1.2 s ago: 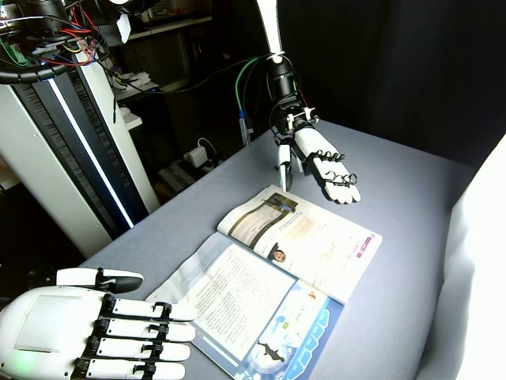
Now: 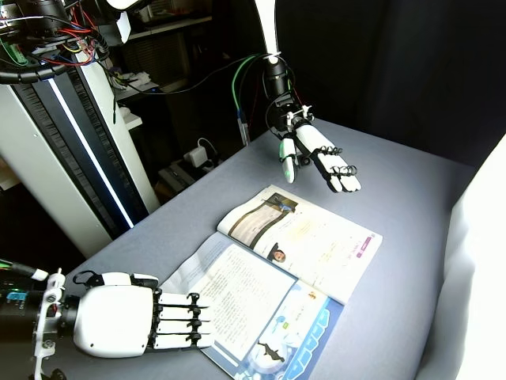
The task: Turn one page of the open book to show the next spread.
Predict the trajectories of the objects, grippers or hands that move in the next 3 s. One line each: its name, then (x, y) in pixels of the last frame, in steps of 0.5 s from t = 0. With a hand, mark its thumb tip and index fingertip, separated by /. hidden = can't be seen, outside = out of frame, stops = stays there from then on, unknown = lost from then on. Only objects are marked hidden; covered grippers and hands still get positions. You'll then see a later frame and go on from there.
printed book page: (246, 312) (271, 277) (296, 243) stops
left white robot hand: (161, 286)/(211, 302) (200, 263)/(244, 270) (240, 240)/(276, 238) (257, 183)/(284, 164) (237, 147)/(266, 125) (207, 195)/(259, 183) (176, 240)/(244, 248)
right white robot hand: (290, 181)/(339, 191) (292, 179)/(339, 188) (293, 176)/(338, 185) (297, 175)/(338, 186) (298, 171)/(338, 184) (292, 168)/(341, 171) (285, 170)/(337, 175)

